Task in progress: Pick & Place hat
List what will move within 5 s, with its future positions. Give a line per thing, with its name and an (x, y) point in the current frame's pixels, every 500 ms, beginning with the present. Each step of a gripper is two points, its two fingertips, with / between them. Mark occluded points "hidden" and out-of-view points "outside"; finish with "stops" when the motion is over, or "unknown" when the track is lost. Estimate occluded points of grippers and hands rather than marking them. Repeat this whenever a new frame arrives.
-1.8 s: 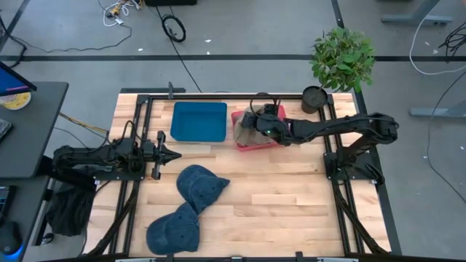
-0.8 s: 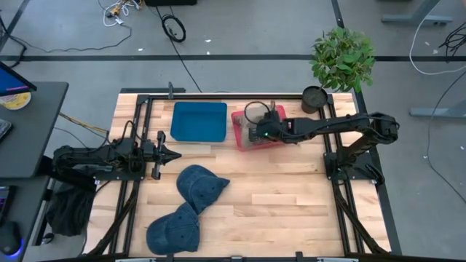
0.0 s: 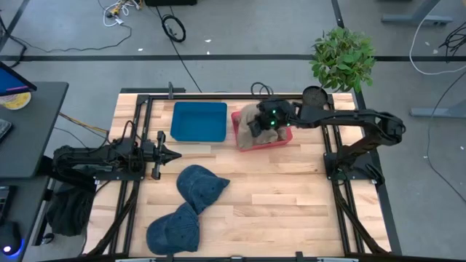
robot's right gripper: (248, 123)/(248, 123) (261, 118)/(261, 118) (256, 115)/(256, 115) (256, 112)/(256, 112) (257, 110)/(259, 109) (263, 104)/(266, 103) (266, 123)/(266, 123) (260, 141)/(260, 141) (268, 132)/(268, 132) (267, 136)/(267, 136) (268, 132)/(268, 132)

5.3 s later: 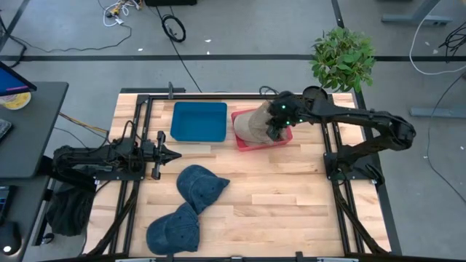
robot's left gripper: (181, 156)/(181, 156) (181, 156)/(181, 156) (181, 156)/(181, 156) (181, 156)/(181, 156) (181, 156)/(181, 156) (181, 156)/(181, 156) (181, 155)/(181, 155) (181, 153)/(180, 153) (168, 144)/(168, 144) (161, 144)/(161, 144) (162, 144)/(162, 144)
robot's right gripper: (267, 124)/(267, 124) (264, 108)/(264, 108) (261, 121)/(261, 121) (263, 107)/(263, 107) (257, 84)/(257, 84) (259, 90)/(259, 90) (280, 96)/(280, 96) (275, 98)/(275, 97) (272, 106)/(272, 105) (269, 123)/(269, 121) (293, 131)/(293, 129)

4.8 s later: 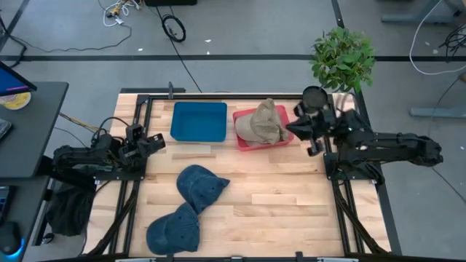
robot's left gripper: (161, 145)/(161, 145) (163, 142)/(163, 142) (161, 140)/(161, 141) (144, 133)/(144, 133) (165, 125)/(165, 125) (177, 139)/(177, 139) (192, 187)/(192, 187) (179, 203)/(179, 203) (168, 221)/(168, 221) (173, 228)/(173, 230) (181, 230)/(181, 249)
robot's right gripper: (286, 126)/(286, 125) (295, 130)/(295, 128) (289, 133)/(289, 131) (281, 143)/(281, 142) (282, 150)/(282, 149) (282, 150)/(282, 149) (282, 150)/(282, 149) (286, 145)/(286, 144) (298, 137)/(298, 136) stops

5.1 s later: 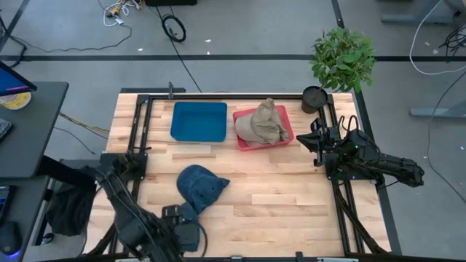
blue denim cap: (174, 231) (174, 231) (174, 231) (172, 235) (171, 233) (170, 224) (175, 197) (194, 154) (201, 121) (200, 109) (200, 115)
robot's left gripper: (182, 231)/(182, 253) (186, 236)/(187, 255) (179, 232)/(182, 248) (177, 239)/(177, 253) (176, 233)/(176, 234) (170, 235)/(170, 236) (175, 200)/(175, 201) (204, 156)/(204, 156) (210, 121)/(210, 121) (209, 105)/(209, 105) (203, 117)/(203, 118)

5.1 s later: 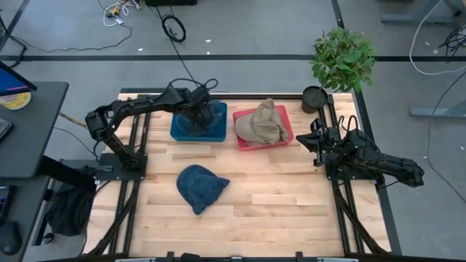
blue denim cap: (201, 188) (201, 188) (201, 188) (201, 188) (201, 188) (201, 188) (201, 188) (199, 188) (197, 188) (200, 180) (203, 150)
robot's left gripper: (204, 118)/(204, 119) (201, 114)/(201, 119) (201, 112)/(202, 124) (204, 105)/(210, 116) (197, 137)/(203, 149) (199, 167)/(206, 178) (199, 178)/(206, 189) (194, 180)/(200, 189) (194, 185)/(195, 188) (195, 180)/(196, 180) (197, 150)/(198, 151)

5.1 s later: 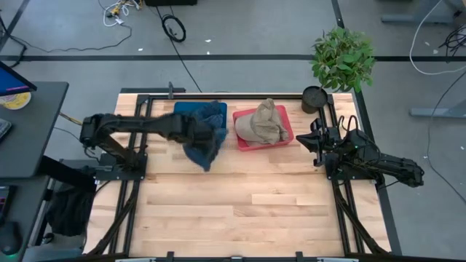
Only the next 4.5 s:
blue denim cap: (203, 143) (199, 124) (191, 114) (191, 117) (189, 118) (190, 120) stops
robot's left gripper: (197, 144)/(197, 144) (194, 124)/(195, 124) (186, 113)/(186, 113) (191, 118)/(191, 118) (183, 115)/(184, 115) (186, 115)/(189, 116) (188, 97)/(197, 101) (196, 94)/(196, 94) (202, 107)/(202, 107) (210, 118)/(210, 118)

